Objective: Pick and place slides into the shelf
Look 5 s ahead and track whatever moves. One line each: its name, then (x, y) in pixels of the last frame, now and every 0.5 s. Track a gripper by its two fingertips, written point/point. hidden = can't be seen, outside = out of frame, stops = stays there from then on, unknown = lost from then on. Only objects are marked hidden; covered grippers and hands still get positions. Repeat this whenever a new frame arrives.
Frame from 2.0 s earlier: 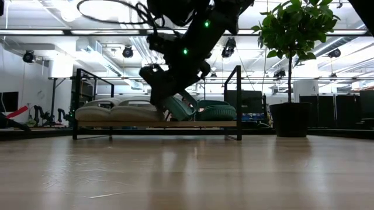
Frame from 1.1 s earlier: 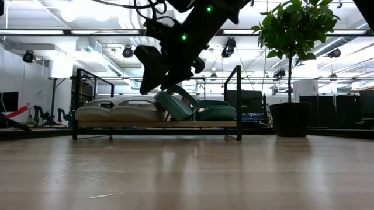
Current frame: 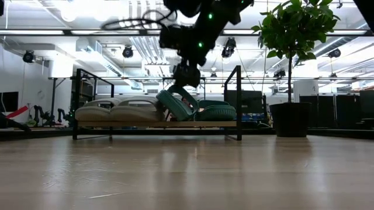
green slide sandal: (177, 103) (177, 103) (178, 100) (180, 96) (181, 92) (181, 97) (187, 104) (192, 109) stops
wooden shelf with black frame: (157, 107) (157, 107) (157, 107) (157, 107) (157, 107) (157, 107) (166, 108) (172, 108) stops
robot's right gripper: (176, 87)/(179, 75) (182, 94)/(186, 86) (184, 90)/(184, 90) (184, 83)/(184, 83) (186, 80)/(186, 80) (184, 82)/(184, 82) (184, 90)/(184, 90) (188, 101)/(188, 101) (185, 99)/(185, 96) (183, 94)/(184, 88) (168, 75)/(168, 74)

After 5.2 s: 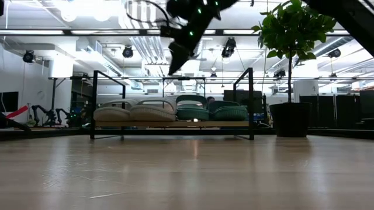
robot's right gripper: (171, 75)/(171, 75) (182, 94)/(182, 94) (185, 102)/(185, 102) (186, 103)/(186, 103) (179, 92)/(179, 92) (176, 83)/(176, 83) (164, 11)/(164, 12) outside (217, 22)/(217, 22) outside (297, 14)/(296, 15)

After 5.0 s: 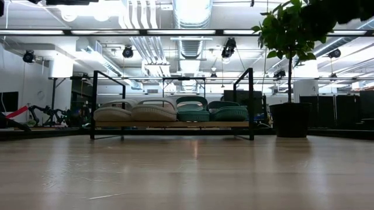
robot's left gripper: (87, 2)/outside (87, 2)/outside (87, 2)/outside (87, 2)/outside (87, 2)/outside (88, 3)/outside outside outside outside outside outside
robot's right gripper: (297, 14)/(296, 15) (293, 27)/(292, 28) (296, 31)/(295, 32) (294, 43)/(293, 44) (291, 59)/(290, 60) (296, 56)/(296, 56) (297, 55)/(296, 56) (296, 58)/(295, 59) (294, 63)/(293, 63) (294, 64)/(293, 64) (292, 70)/(291, 70)

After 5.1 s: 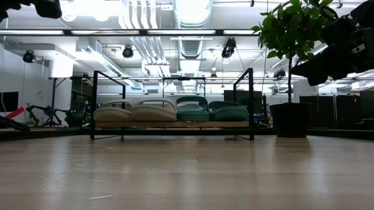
robot's left gripper: outside (40, 1)/(40, 1) (84, 34)/(84, 34) (89, 49)/(89, 49) (90, 55)/(90, 55) stops
robot's right gripper: (291, 72)/(290, 72) (289, 74)/(289, 75) (289, 75)/(288, 75) (289, 75)/(289, 75) (289, 83)/(288, 83) (287, 66)/(286, 67) (286, 63)/(285, 64) (286, 50)/(285, 51) (294, 55)/(293, 55) stops

